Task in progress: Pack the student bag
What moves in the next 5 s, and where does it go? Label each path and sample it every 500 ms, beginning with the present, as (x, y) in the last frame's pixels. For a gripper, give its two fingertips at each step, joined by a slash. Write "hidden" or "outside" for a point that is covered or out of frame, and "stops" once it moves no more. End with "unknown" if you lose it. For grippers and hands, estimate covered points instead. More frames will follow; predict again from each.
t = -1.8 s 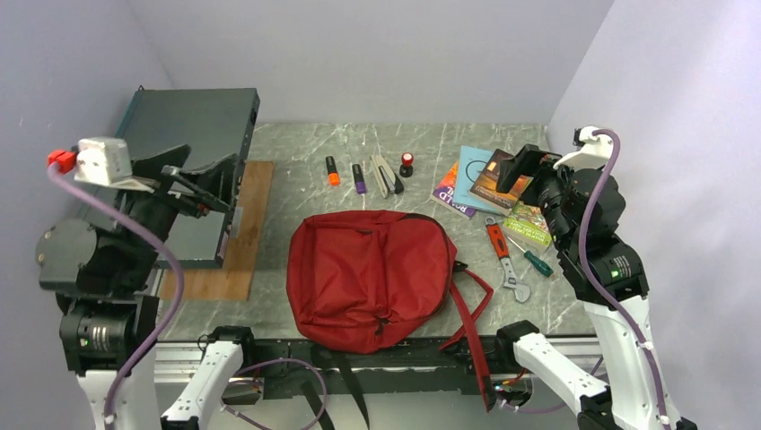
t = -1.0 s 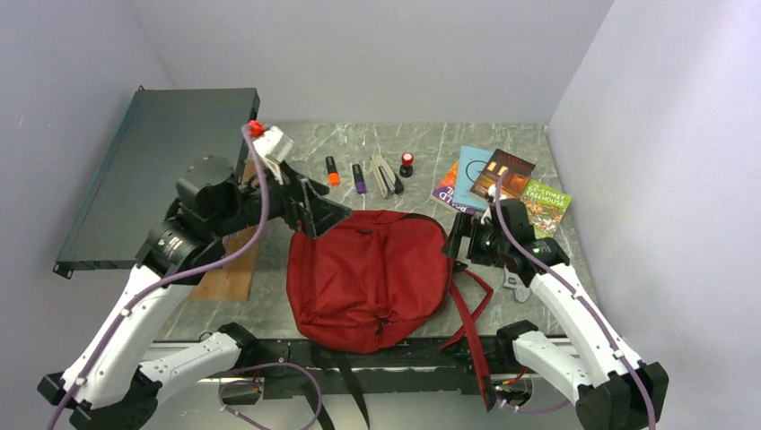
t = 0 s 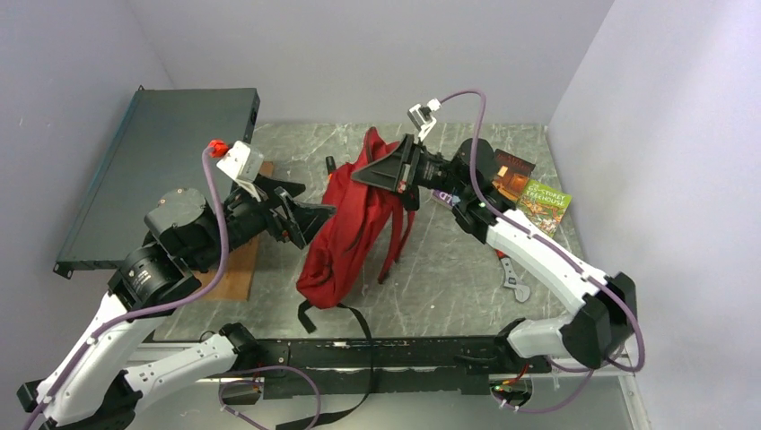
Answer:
red backpack: (351, 222) (346, 250) (369, 268) (383, 270) stops
robot's left gripper: (306, 186)/(335, 205) (297, 183)/(328, 200) (335, 206)/(364, 222) (337, 238)/(365, 249) (333, 246)/(362, 254) (324, 238)/(354, 246) (338, 240)/(368, 247) (346, 259)/(368, 260) (343, 270)/(363, 270) stops
robot's right gripper: (352, 174)/(352, 174) (371, 193)/(371, 194) (439, 256)/(440, 257) (437, 239)/(468, 243) (415, 250)/(449, 246) (416, 241)/(450, 237) (387, 251)/(407, 248) (409, 251)/(410, 251) (369, 219)/(385, 215) (366, 227)/(375, 216) (368, 229)/(376, 218)

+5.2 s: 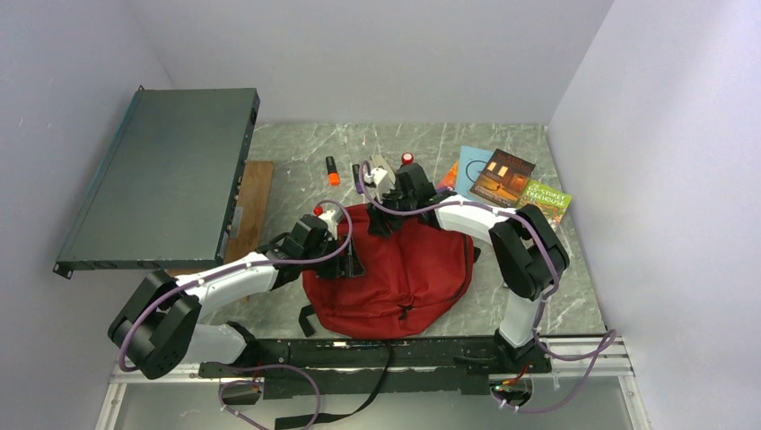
robot's left gripper: (344, 272)/(363, 271) (344, 272)/(364, 271) (358, 264)/(376, 262) (360, 263)/(378, 261) (358, 263)/(376, 261) (357, 265)/(375, 263) (357, 264)/(375, 262) (358, 252)/(370, 248) (369, 246)/(369, 246) stops
robot's right gripper: (369, 232)/(377, 220) (375, 224)/(375, 223) (380, 215)/(380, 215) (376, 215)/(378, 215) (374, 212)/(377, 213) (374, 210)/(376, 210) (374, 213)/(377, 213) (375, 212)/(375, 212) (374, 219)/(374, 219) (375, 253)/(375, 253) (387, 239)/(387, 239)

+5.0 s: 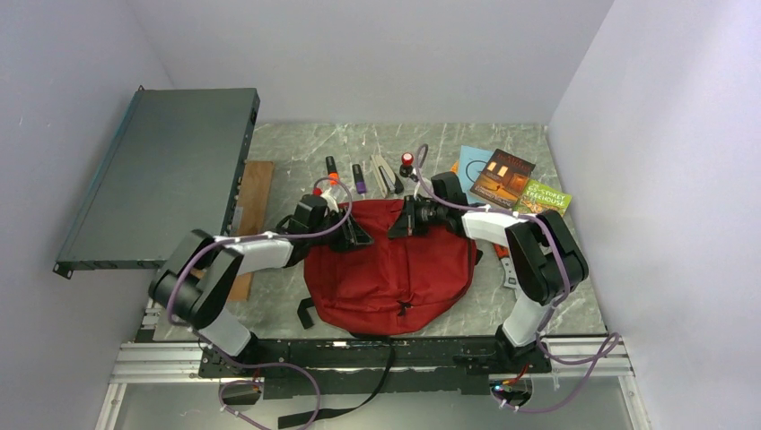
robot's left gripper: (365, 244)/(372, 241) (388, 213)/(388, 213) (390, 227)/(390, 227) (390, 227)/(390, 227) (390, 227)/(390, 227) (368, 223)/(392, 214) (323, 232)/(353, 229) (357, 260)/(381, 261) (379, 241)/(400, 241) (378, 245)/(397, 247) (361, 248)/(386, 249)
robot's right gripper: (388, 234)/(388, 234) (387, 228)/(387, 228) (388, 241)/(388, 241) (387, 295)/(387, 294) (390, 299)/(393, 299) (401, 253)/(424, 252) (391, 251)/(410, 248) (407, 261)/(408, 261) (394, 261)/(394, 261) stops

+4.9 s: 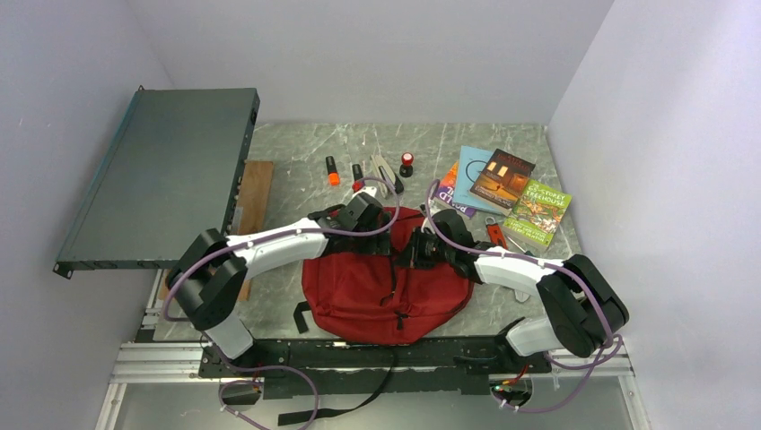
robot's left gripper: (362, 247)/(388, 248) (368, 247)/(394, 249) (381, 247)/(381, 247) (366, 250)/(381, 252) (365, 252)/(395, 257) (366, 264)/(366, 264) (370, 265)/(370, 265) stops
robot's right gripper: (395, 262)/(395, 262) (395, 262)/(395, 262) (409, 258)/(409, 258) (397, 257)/(398, 257) (396, 254)/(397, 254) (402, 254)/(403, 254) (392, 239)/(405, 240) (379, 176)/(406, 175) (380, 186)/(408, 180) (382, 187)/(395, 183) (383, 184)/(394, 182)

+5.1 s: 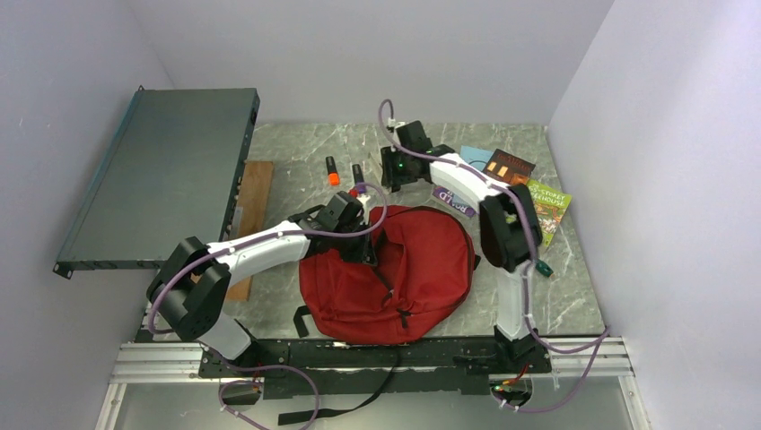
beige and black stapler: (384, 172) (389, 223) (391, 255) (390, 259) (389, 260) (387, 259) (384, 262) (383, 264) (383, 265) hidden hidden
robot's right gripper: (384, 183)/(395, 181) (395, 248)/(404, 251) (395, 272)/(404, 278) (396, 276)/(406, 281) (385, 265)/(396, 266) (386, 260)/(398, 258) (377, 260)/(396, 258) (375, 263)/(378, 263) (381, 262)/(387, 260) (373, 272)/(378, 270) (372, 272)/(384, 269)

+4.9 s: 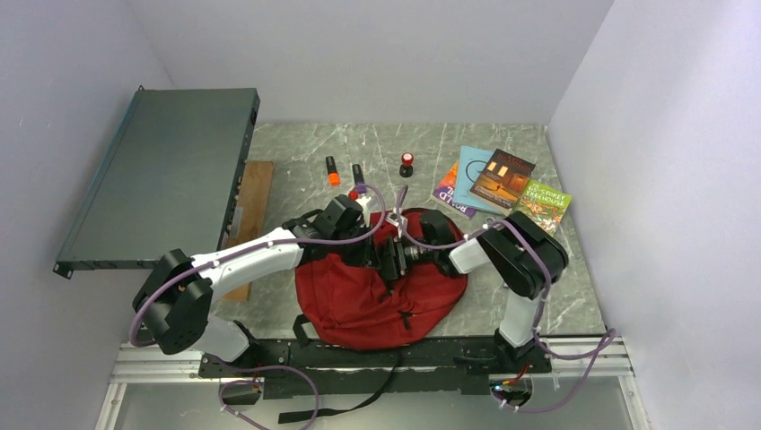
purple highlighter: (359, 178) (359, 178) (359, 178) (359, 178) (359, 178) (359, 186) (370, 203) (390, 233) (395, 238) (397, 252) hidden
robot's left gripper: (379, 266)/(379, 266) (376, 261)/(376, 261) (349, 215)/(381, 218) (344, 171)/(367, 168) (352, 185)/(365, 183) (357, 188)/(363, 187) (369, 206)/(376, 205) (391, 238)/(398, 238) (395, 242)/(402, 242) (377, 244)/(403, 244) (350, 225)/(381, 229)
robot's right gripper: (367, 279)/(372, 277) (385, 249)/(408, 245) (399, 227)/(426, 226) (409, 240)/(435, 238) (411, 243)/(437, 242) (413, 238)/(438, 240) (400, 206)/(417, 217) (400, 215)/(410, 224) (404, 223)/(405, 224) (405, 230)/(406, 230) (395, 246)/(396, 246)

